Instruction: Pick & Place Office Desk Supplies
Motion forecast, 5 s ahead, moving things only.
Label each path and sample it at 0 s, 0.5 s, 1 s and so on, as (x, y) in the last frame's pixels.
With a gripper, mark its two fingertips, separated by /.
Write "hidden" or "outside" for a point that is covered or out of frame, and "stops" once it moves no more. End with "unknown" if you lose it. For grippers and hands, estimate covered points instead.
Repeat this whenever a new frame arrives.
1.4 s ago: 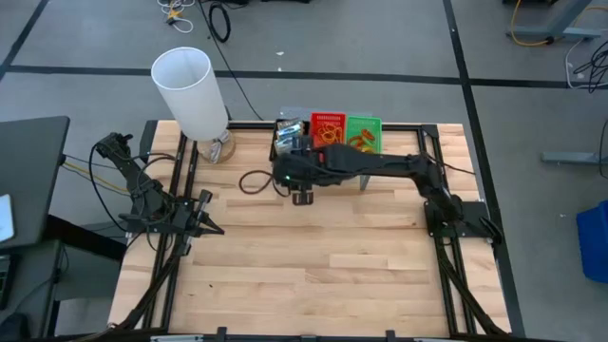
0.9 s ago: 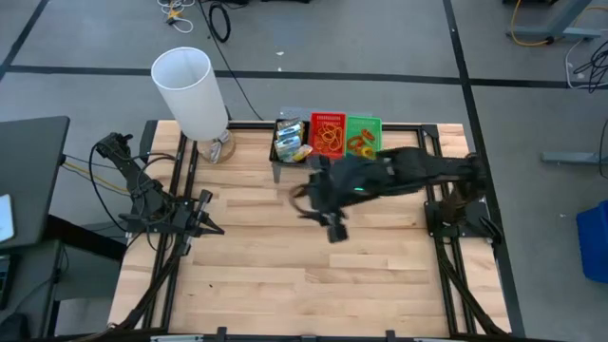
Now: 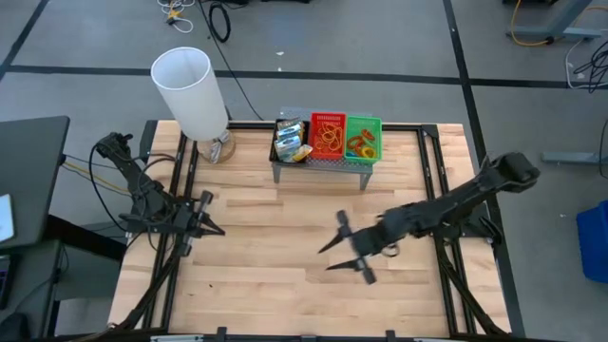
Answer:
robot's left gripper: (225, 234)/(225, 234) (232, 231)/(232, 231) (245, 222)/(245, 222) (249, 200)/(249, 200) (249, 195)/(249, 195) (251, 187)/(251, 188) stops
robot's right gripper: (321, 272)/(314, 256) (374, 242)/(369, 226) (377, 238)/(373, 223) (375, 232)/(372, 217) (384, 221)/(382, 209) (379, 192)/(381, 184) stops

